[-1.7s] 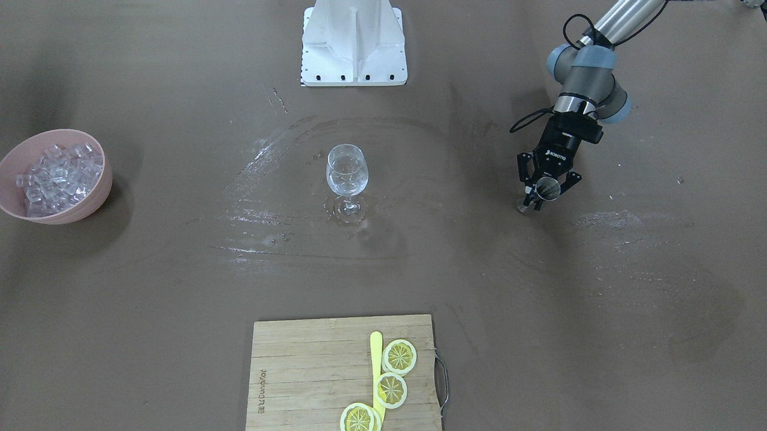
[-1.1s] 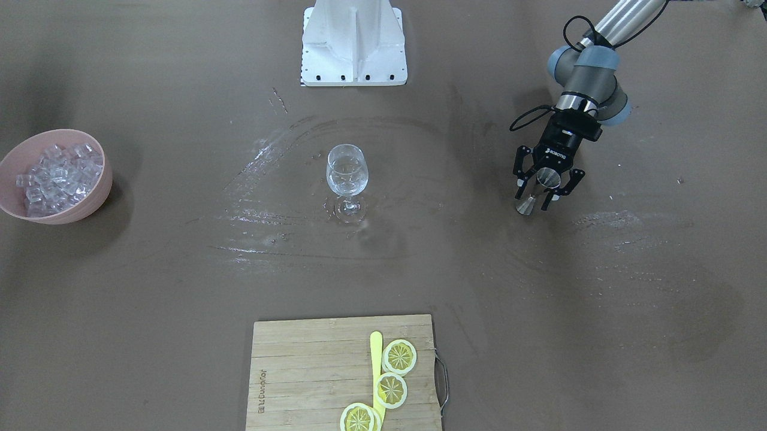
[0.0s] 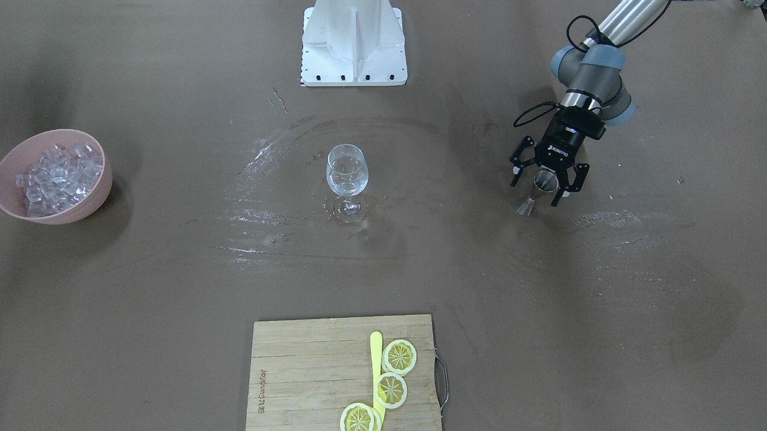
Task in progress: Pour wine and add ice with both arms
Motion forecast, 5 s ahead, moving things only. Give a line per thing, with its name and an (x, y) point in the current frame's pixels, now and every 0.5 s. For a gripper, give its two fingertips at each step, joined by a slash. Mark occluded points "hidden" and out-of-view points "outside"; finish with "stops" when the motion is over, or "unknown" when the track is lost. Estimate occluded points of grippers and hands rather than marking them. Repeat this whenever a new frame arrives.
robot's left gripper: (551, 206)/(514, 188) (563, 196)/(527, 176) (577, 183)/(542, 162) (616, 198)/(580, 174) (728, 215)/(682, 189) outside outside outside outside stops
robot's right gripper: outside outside outside outside outside outside outside outside outside (16, 164)/outside (72, 169)/(21, 172)

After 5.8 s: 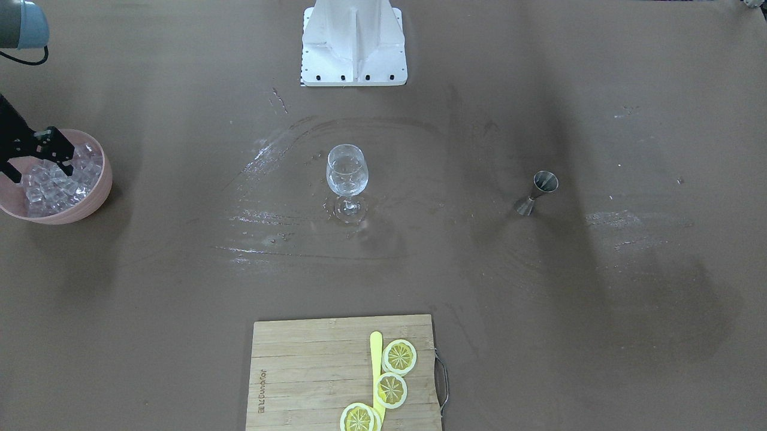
clear ice cube: (58, 174) (58, 174) (58, 174) (58, 173) (58, 173) (61, 171) (78, 171) (111, 174) (155, 179) (227, 166) (279, 155)
robot's right gripper: (72, 181)/(24, 188) (68, 188)/(38, 193) (72, 182)/(42, 188) (75, 177)/(47, 182) (69, 175)/(56, 177) (70, 174)/(58, 176) (80, 166)/(67, 169) (108, 167)/(95, 172) (164, 176)/(151, 181) (239, 164)/(226, 168) (295, 150)/(282, 153)

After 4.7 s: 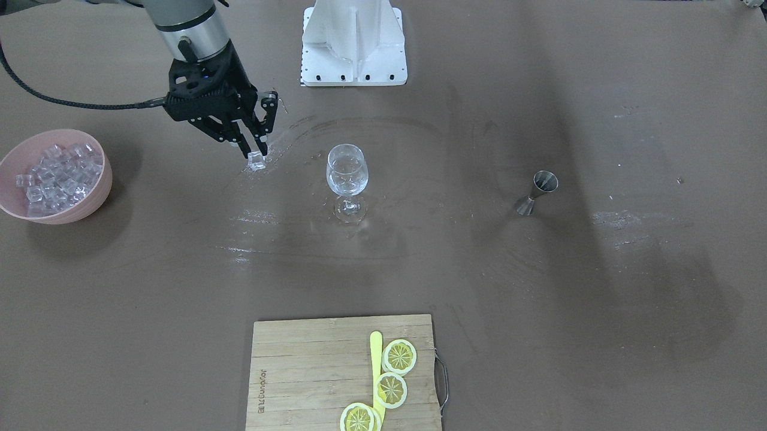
clear ice cube: (256, 160) (294, 151) (331, 141) (341, 142) (343, 147) (346, 154) (347, 169) (348, 178) stops
robot's right gripper: (265, 158)/(252, 161) (315, 147)/(302, 149) (341, 135)/(328, 137) (356, 142)/(343, 143) (353, 146)/(340, 147) (352, 147)/(339, 148) (361, 145)/(325, 149) (367, 141)/(316, 148) (313, 168)/(257, 175) (136, 210)/(70, 221) outside

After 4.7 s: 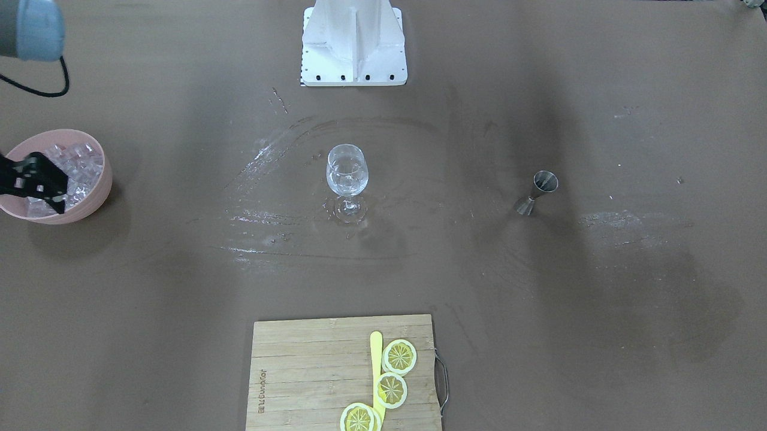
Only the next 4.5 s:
robot's right gripper: (57, 215)/outside outside outside outside stops

